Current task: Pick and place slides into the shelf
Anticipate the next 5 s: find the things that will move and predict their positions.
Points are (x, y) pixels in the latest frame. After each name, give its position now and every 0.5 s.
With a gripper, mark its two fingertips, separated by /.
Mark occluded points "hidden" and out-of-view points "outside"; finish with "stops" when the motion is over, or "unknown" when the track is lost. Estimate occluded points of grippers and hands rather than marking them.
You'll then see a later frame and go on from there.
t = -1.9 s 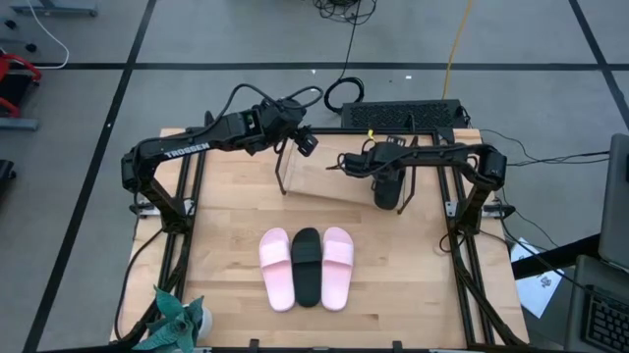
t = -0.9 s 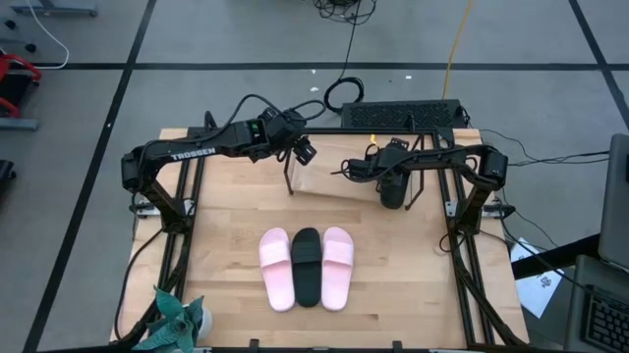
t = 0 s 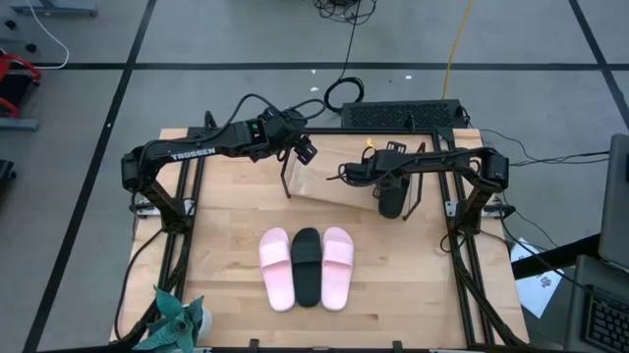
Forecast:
black slide sandal: (307, 267) (307, 267) (307, 267) (307, 267) (307, 267) (307, 267) (307, 267) (307, 267) (307, 265) (307, 258) (299, 250)
pink slide sandal: (337, 268) (337, 268) (337, 268) (337, 268) (337, 268) (337, 268) (337, 268) (337, 268) (337, 267) (338, 265) (338, 254)
robot's left gripper: (297, 124)/(309, 135) (297, 124)/(309, 135) (279, 134)/(289, 147) (233, 150)/(246, 163) stops
robot's right gripper: (392, 173)/(396, 160) (405, 180)/(407, 166) (376, 207)/(381, 192) (321, 241)/(321, 225) (314, 260)/(311, 245) (316, 270)/(313, 254) (317, 274)/(311, 259) (313, 268)/(308, 252) (310, 262)/(306, 247) (307, 245)/(305, 232) (303, 227)/(303, 226)

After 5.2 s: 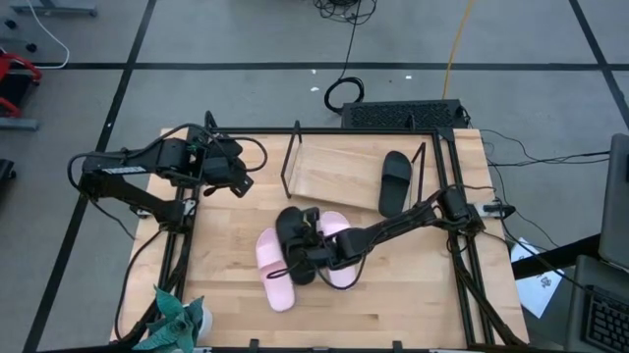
black slide sandal: (296, 246) (309, 222) (342, 194) (360, 178) (366, 172) (366, 174) (367, 177) stops
robot's right gripper: (294, 227)/(294, 227) (327, 198)/(327, 198) (357, 167)/(357, 167) (369, 155)/(369, 155) (369, 154)/(369, 154) (370, 157)/(370, 157) (371, 160)/(371, 160) (370, 162)/(370, 162) (373, 164)/(373, 164) (371, 171)/(372, 168) (368, 175)/(371, 166)

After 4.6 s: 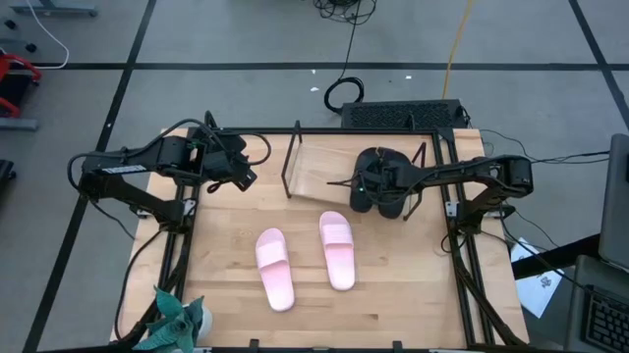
robot's left gripper: (235, 143)/(248, 156) (235, 143)/(248, 156) (235, 143)/(248, 156) (235, 143)/(248, 156) (235, 143)/(248, 156) (235, 143)/(248, 156) (261, 161)/(271, 176) (269, 186)/(278, 200) (276, 185)/(285, 198) (281, 180)/(289, 193) (284, 177)/(292, 190)
robot's right gripper: (370, 172)/(371, 168) (367, 176)/(370, 166) (371, 181)/(374, 168) (373, 185)/(375, 171) (369, 186)/(371, 171) (368, 193)/(369, 178) (351, 190)/(354, 174) (349, 183)/(353, 167) (348, 175)/(353, 158) (343, 172)/(349, 156) (343, 172)/(349, 156)

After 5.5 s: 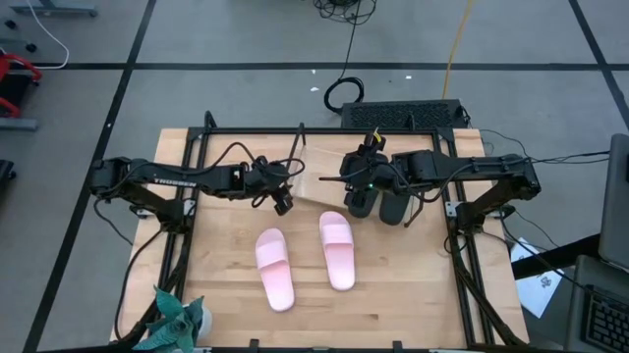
wooden shelf with black metal ends: (356, 180) (356, 179) (355, 179) (350, 175) (344, 172) (341, 172) (338, 171) stops
black slide sandal: (396, 191) (396, 190) (396, 188) (391, 179) (387, 170) (383, 169) (380, 167) stops
black slide sandal: (366, 186) (366, 185) (366, 184) (361, 177) (356, 171) (353, 170) (350, 169) stops
robot's left gripper: (289, 180)/(293, 186) (291, 184)/(292, 185) (290, 184)/(291, 185) (289, 187)/(289, 187) (285, 189)/(286, 190) (279, 187)/(280, 188) (273, 181)/(276, 184) (271, 178)/(276, 182) (269, 176)/(278, 185) (268, 177)/(280, 188) (271, 186)/(281, 197)

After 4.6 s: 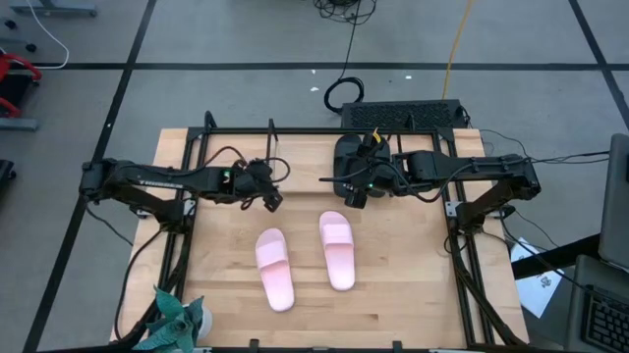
pink slide sandal: (275, 269) (275, 269) (275, 269) (275, 269) (275, 269) (275, 269) (275, 268) (274, 267) (273, 266) (281, 247) (296, 210)
robot's left gripper: (266, 176)/(279, 187) (273, 197)/(281, 209) (263, 222)/(273, 233) (263, 253)/(273, 264) (265, 267)/(274, 279) (253, 278)/(263, 291) (258, 260)/(269, 272) (259, 253)/(270, 265) (260, 250)/(263, 254) (269, 247)/(269, 247) (297, 166)/(297, 166)
robot's right gripper: (341, 172)/(347, 155) (341, 172)/(346, 155) (340, 171)/(345, 154) (392, 164)/(397, 148) (408, 170)/(418, 156) (411, 180)/(420, 167) (403, 182)/(411, 168) (402, 182)/(410, 168) (400, 181)/(408, 167) (396, 180)/(404, 167) (390, 179)/(398, 165)

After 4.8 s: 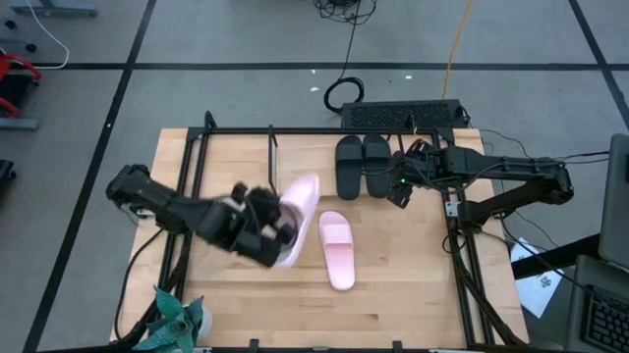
pink slide sandal: (294, 220) (299, 196) (305, 172) (300, 165) (299, 167) stops
robot's left gripper: (284, 199)/(284, 199) (307, 142)/(307, 142) (298, 147)/(298, 147) (290, 144)/(290, 144) (290, 148)/(290, 148) (290, 150)/(290, 150) (289, 153)/(290, 153) (287, 153)/(290, 156) (284, 154)/(290, 161) (285, 157)/(292, 165) (286, 149)/(294, 158)
robot's right gripper: (392, 179)/(400, 166) (390, 178)/(398, 165) (384, 176)/(392, 162) (381, 175)/(389, 161) stops

